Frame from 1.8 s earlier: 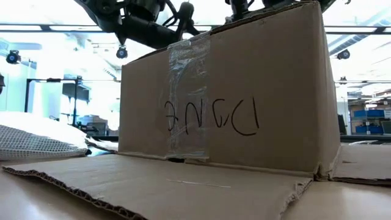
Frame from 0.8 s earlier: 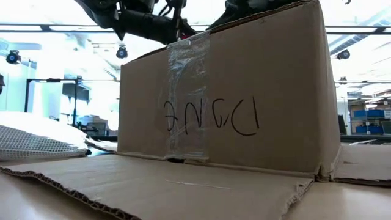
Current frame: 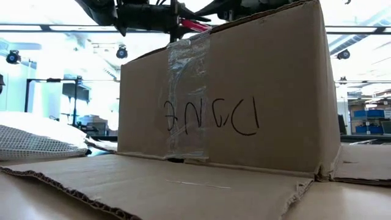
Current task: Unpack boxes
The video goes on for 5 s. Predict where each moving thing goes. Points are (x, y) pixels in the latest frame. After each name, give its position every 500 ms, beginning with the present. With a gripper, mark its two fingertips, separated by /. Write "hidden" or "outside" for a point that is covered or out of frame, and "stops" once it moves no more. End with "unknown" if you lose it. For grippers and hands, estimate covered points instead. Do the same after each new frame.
cardboard box: (227, 109) (227, 109) (227, 109) (227, 109) (227, 109) (208, 110) (200, 116) (202, 115) (202, 115) (213, 114) (211, 107)
red box cutter: (200, 28) (202, 29) (208, 26) (215, 23) (222, 32) hidden (236, 59) hidden hidden (264, 78) (265, 62)
robot's left gripper: (211, 23)/(211, 22) (211, 22)/(211, 21) (209, 18)/(209, 9) outside (187, 24)/(187, 8) (151, 81)/(151, 80) (153, 91)/(153, 91) (156, 71)/(156, 71) (117, 67)/(117, 67) (134, 99)/(134, 99) (133, 103)/(133, 103)
robot's right gripper: (195, 17)/(196, 35) (190, 30)/(190, 34) (189, 28)/(189, 30) (200, 23)/(200, 25) (211, 37)/(211, 39) (221, 48)/(220, 49) (234, 67)/(234, 68) (253, 92)/(253, 92) (260, 99)/(260, 99) (270, 99)/(270, 100) (281, 81)/(280, 82)

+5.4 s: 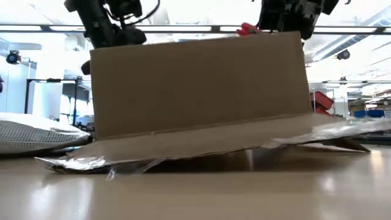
cardboard box: (203, 99) (206, 107) (208, 114) (208, 114) (209, 113) (210, 113) (211, 112) (210, 112) (211, 112) (213, 112) (217, 111)
red box cutter: (266, 40) (270, 46) (260, 46) (197, 26) (156, 17) (149, 27) (141, 36) (139, 39) (139, 40) (141, 41) (143, 45)
robot's left gripper: (129, 91)/(129, 91) (126, 82)/(126, 82) (138, 58)/(138, 58) (138, 52)/(138, 52) (132, 68)/(132, 68) (124, 67)/(124, 67) (122, 66)/(122, 66) (123, 66)/(123, 66) stops
robot's right gripper: (275, 54)/(275, 56) (277, 55)/(276, 56) (257, 49)/(256, 50) (176, 33)/(176, 35) (140, 31)/(140, 32) (133, 44)/(133, 45) (131, 47)/(131, 48) (128, 52)/(128, 53) (129, 55)/(129, 56) (131, 57)/(131, 58) (136, 70)/(136, 71)

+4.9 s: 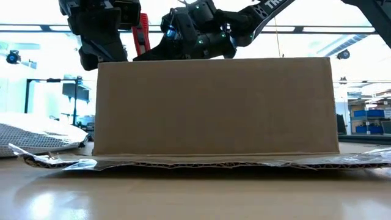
cardboard box: (216, 111) (218, 112) (222, 111) (237, 110) (248, 110) (271, 108) (267, 109) (259, 110) (256, 110) (254, 110) (248, 112)
red box cutter: (142, 45) (143, 49) (148, 54) (161, 54) (177, 51) (186, 49) (186, 51) (190, 58) (193, 62) (193, 59) (193, 58)
robot's left gripper: (123, 67)/(123, 67) (139, 64)/(139, 64) (135, 90)/(135, 90) (141, 96)/(141, 96) (140, 100)/(140, 100) (149, 107)/(149, 107) (179, 58)/(179, 58) (183, 80)/(186, 76) (185, 93)/(191, 88) (182, 95)/(189, 90) (181, 97)/(190, 90)
robot's right gripper: (136, 69)/(136, 70) (137, 72)/(137, 72) (141, 77)/(141, 78) (156, 74)/(156, 75) (176, 69)/(176, 70) (183, 66)/(183, 67) (184, 70)/(184, 71) (183, 72)/(184, 73) (189, 77)/(189, 77) (186, 66)/(187, 67) (189, 69)/(189, 70)

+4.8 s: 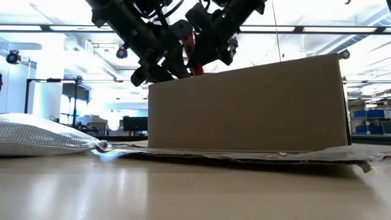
red box cutter: (193, 56) (193, 60) (193, 64) (199, 64) (205, 61) (205, 63) (206, 63) (206, 63) (210, 65) (215, 70) (221, 74)
robot's right gripper: (188, 68)/(188, 69) (191, 77)/(192, 78) (193, 86)/(193, 86) (199, 85)/(200, 85) (205, 79)/(206, 79) (206, 83)/(206, 84) (206, 81)/(207, 81) (209, 88)/(210, 88) (216, 89)/(216, 90) (219, 94)/(219, 95) (227, 108)/(228, 108)

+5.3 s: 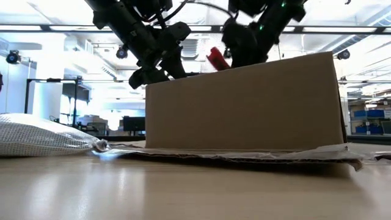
cardboard box: (244, 111) (245, 112) (244, 112) (244, 112) (243, 112) (245, 111) (242, 112) (242, 111) (245, 110) (247, 108) (255, 107)
red box cutter: (225, 68) (232, 61) (234, 60) (234, 60) (234, 60) (236, 61) (236, 61) (246, 58) (262, 54) (278, 50) (289, 46)
robot's left gripper: (178, 102)/(187, 95) (177, 102)/(187, 95) (182, 98)/(191, 91) (195, 84)/(202, 78) (210, 92)/(218, 90) (219, 95)/(222, 98) (216, 103)/(215, 108) (208, 111)/(208, 116) (206, 112)/(206, 117) stops
robot's right gripper: (227, 89)/(227, 90) (236, 83)/(237, 84) (243, 85)/(244, 86) (241, 84)/(241, 85) (238, 82)/(238, 83) (239, 85)/(240, 86) (236, 84)/(237, 84) (250, 86)/(250, 86) (271, 79)/(271, 79) (291, 74)/(292, 74) (311, 64)/(311, 65)

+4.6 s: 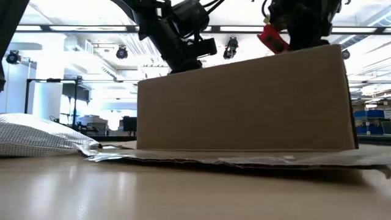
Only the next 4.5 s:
cardboard box: (248, 108) (257, 106) (266, 105) (272, 104) (271, 108) (271, 110) (265, 111) (260, 111) (255, 111) (250, 111)
red box cutter: (282, 49) (291, 45) (300, 41) (305, 37) (293, 35) (297, 39) (294, 37) (290, 40) (286, 43) (283, 46)
robot's left gripper: (206, 112)/(205, 117) (204, 113)/(206, 117) (206, 115)/(209, 118) (233, 88)/(229, 96) (231, 93)/(227, 103) (222, 112)/(222, 113) (218, 112)/(218, 112) (214, 105)/(214, 105) (210, 107)/(210, 107) (210, 107)/(210, 107)
robot's right gripper: (295, 70)/(295, 71) (313, 61)/(313, 62) (317, 49)/(317, 50) (314, 60)/(314, 61) (290, 53)/(290, 54) (301, 60)/(301, 61) (295, 58)/(295, 59) (288, 73)/(288, 73) (287, 71)/(287, 71) (286, 68)/(286, 68)

